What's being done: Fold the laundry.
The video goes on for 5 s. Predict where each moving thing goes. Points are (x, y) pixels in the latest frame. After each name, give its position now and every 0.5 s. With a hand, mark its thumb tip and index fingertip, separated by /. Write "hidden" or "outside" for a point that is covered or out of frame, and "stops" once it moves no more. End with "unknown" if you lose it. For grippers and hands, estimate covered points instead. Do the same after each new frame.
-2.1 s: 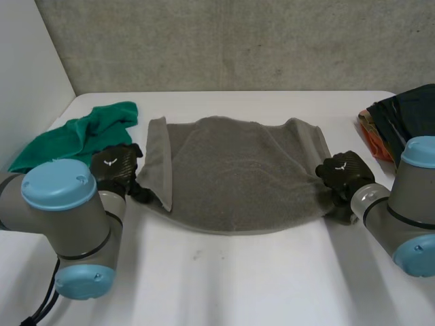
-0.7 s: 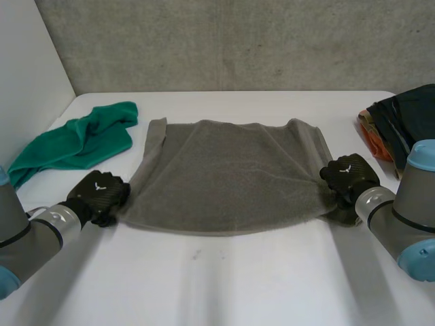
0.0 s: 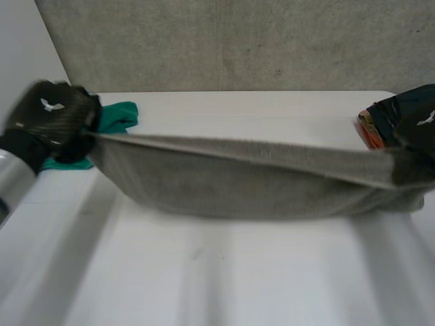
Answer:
grey towel: (255, 177) (262, 48) (260, 149) (268, 160) (262, 159) (260, 158) (260, 169) (263, 193) (265, 201) (266, 199) (310, 205)
left robot hand: (90, 144)/(97, 126) outside (145, 151)/(151, 129) (142, 132)/(147, 114) (144, 107)/(148, 92) (144, 108)/(148, 93) (127, 156)/(136, 139) (116, 206)/(132, 182) (138, 176)/(154, 142) (145, 183)/(162, 133) (142, 183)/(160, 123)
right robot hand: (398, 177)/(397, 146) outside (353, 168)/(340, 144) (372, 181)/(360, 122) (371, 240)/(345, 199) (371, 219)/(348, 187) (390, 211)/(375, 185) (418, 205)/(407, 180) (413, 193)/(395, 169) (410, 210)/(394, 185) outside

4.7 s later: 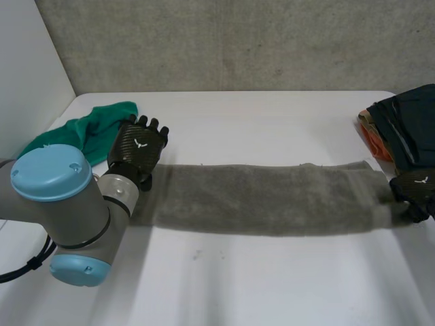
grey towel: (266, 198) (312, 207) (262, 206) (262, 208) (258, 206) (242, 199) (239, 215) (239, 217) (244, 194) (248, 171) (306, 116)
left robot hand: (148, 186)/(165, 129) (140, 182)/(159, 121) (156, 184)/(177, 121) (217, 193)/(241, 131) (203, 200)/(215, 147) (167, 198)/(181, 133) (227, 183)/(236, 115) (217, 251)/(221, 194) (224, 214)/(243, 150) (230, 177)/(265, 106) (237, 151)/(278, 72)
right robot hand: (409, 217)/(394, 191) outside (229, 240)/(208, 213) (330, 247)/(301, 193) (315, 239)/(296, 203) (219, 233)/(205, 207) (270, 204)/(252, 136) (277, 234)/(257, 181) (271, 205)/(254, 161) (264, 177)/(250, 141) (291, 122)/(279, 87)

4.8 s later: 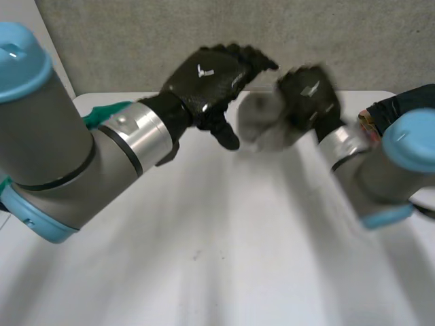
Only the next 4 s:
grey towel: (275, 120) (351, 110) (412, 104) (412, 105) stops
green towel: (75, 143) (75, 143) (75, 143) (75, 143) (75, 143) (75, 143) (75, 143) (75, 143) (77, 132)
left robot hand: (235, 147)/(277, 67) (240, 158)/(280, 80) (230, 160)/(266, 83) (164, 123)/(183, 44) (99, 86)/(100, 5) (86, 97)/(85, 29) (73, 109)/(71, 54) (77, 136)/(77, 98) (88, 100)/(92, 75)
right robot hand: (291, 122)/(279, 87) outside outside outside (431, 73)/(418, 3) (390, 132)/(369, 67) (350, 192)/(321, 130) (336, 214)/(304, 154) (341, 211)/(312, 151)

